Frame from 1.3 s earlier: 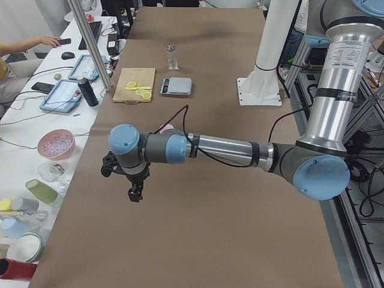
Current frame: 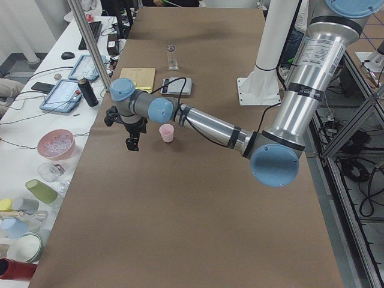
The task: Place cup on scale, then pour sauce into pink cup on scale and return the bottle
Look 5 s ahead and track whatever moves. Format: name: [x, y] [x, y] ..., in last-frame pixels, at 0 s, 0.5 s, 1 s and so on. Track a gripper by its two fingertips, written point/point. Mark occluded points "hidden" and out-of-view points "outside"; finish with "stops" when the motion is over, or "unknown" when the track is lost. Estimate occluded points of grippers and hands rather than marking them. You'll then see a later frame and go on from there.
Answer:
pink plastic cup: [167, 133] [167, 133] [167, 133] [167, 133] [167, 132] [167, 132] [167, 130] [167, 115] [166, 100] [170, 87] [176, 74]
robot's left gripper: [137, 151]/[144, 135] [153, 124]/[157, 110] [159, 130]/[163, 117] [160, 139]/[163, 127] [162, 140]/[165, 131] [163, 140]/[165, 132] [164, 135]/[164, 135] [162, 121]/[162, 121] [166, 95]/[166, 95] [176, 81]/[176, 81] [177, 76]/[177, 75]

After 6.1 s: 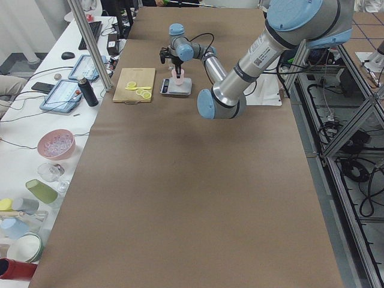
robot's left gripper: [178, 78]/[178, 78] [178, 79]/[178, 74] [173, 80]/[174, 70] [159, 88]/[163, 77] [151, 96]/[156, 84] [150, 99]/[155, 87] stops
robot's right gripper: [181, 7]/[180, 1] [181, 7]/[180, 1] [180, 4]/outside [180, 5]/outside [181, 10]/[176, 5] [181, 21]/[176, 17] [183, 29]/[177, 25] [189, 40]/[181, 35] [189, 47]/[182, 41] [186, 52]/[180, 46] [184, 56]/[177, 51]

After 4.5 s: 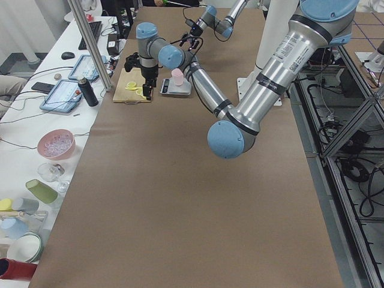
robot's right gripper: [186, 52]/[180, 46] [184, 56]/[177, 50] [183, 56]/[176, 51] [179, 58]/[173, 52] [178, 60]/[172, 54] [176, 63]/[170, 57] [174, 63]/[169, 57] stops

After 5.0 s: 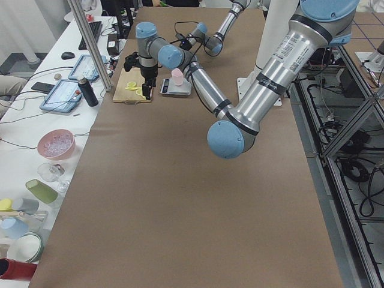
robot's left gripper: [148, 100]/[153, 88] [148, 100]/[153, 88] [146, 102]/[152, 90] [143, 116]/[151, 103] [143, 141]/[153, 127] [149, 161]/[159, 145] [150, 178]/[162, 161] [149, 189]/[161, 172] [149, 191]/[160, 173] stops
robot's right gripper: [172, 63]/[168, 59] [171, 59]/[167, 54] [173, 51]/[169, 46] [176, 49]/[171, 42] [176, 52]/[172, 44] [178, 50]/[173, 42] [179, 49]/[173, 41] [177, 49]/[172, 41] [174, 53]/[169, 45] stops

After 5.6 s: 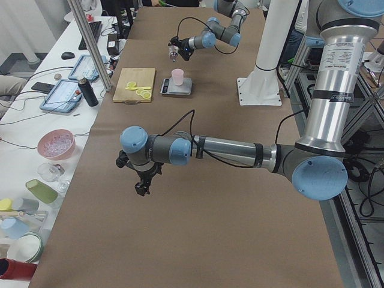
clear glass sauce bottle: [173, 53] [173, 53] [173, 52] [173, 52] [173, 51] [173, 50] [175, 48] [177, 47] stops
robot's left gripper: [148, 193]/[159, 175] [148, 193]/[159, 175] [148, 193]/[159, 175] [147, 193]/[159, 175] [146, 190]/[157, 172] [144, 187]/[156, 169] [141, 183]/[153, 166] [138, 180]/[150, 163] [135, 178]/[148, 160] [133, 174]/[146, 157] [132, 172]/[145, 155]
robot's right gripper: [174, 51]/[168, 44] [173, 50]/[167, 44] [173, 50]/[167, 43] [172, 49]/[167, 43] [172, 49]/[167, 42] [173, 52]/[168, 44] [175, 54]/[170, 45] [176, 53]/[171, 45] [178, 52]/[174, 46] stops

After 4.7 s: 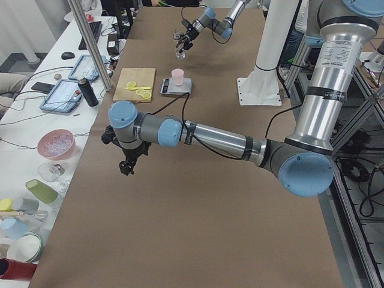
clear glass sauce bottle: [179, 46] [178, 47] [178, 48] [179, 50] [180, 52] [181, 53] stops
robot's right gripper: [179, 52]/[175, 47] [177, 53]/[174, 48] [177, 54]/[174, 49] [177, 55]/[174, 51] [179, 57]/[176, 53] [180, 59]/[177, 55] [180, 59]/[177, 55] [182, 58]/[177, 52] [182, 57]/[177, 51] [183, 57]/[178, 50] [186, 58]/[181, 52]

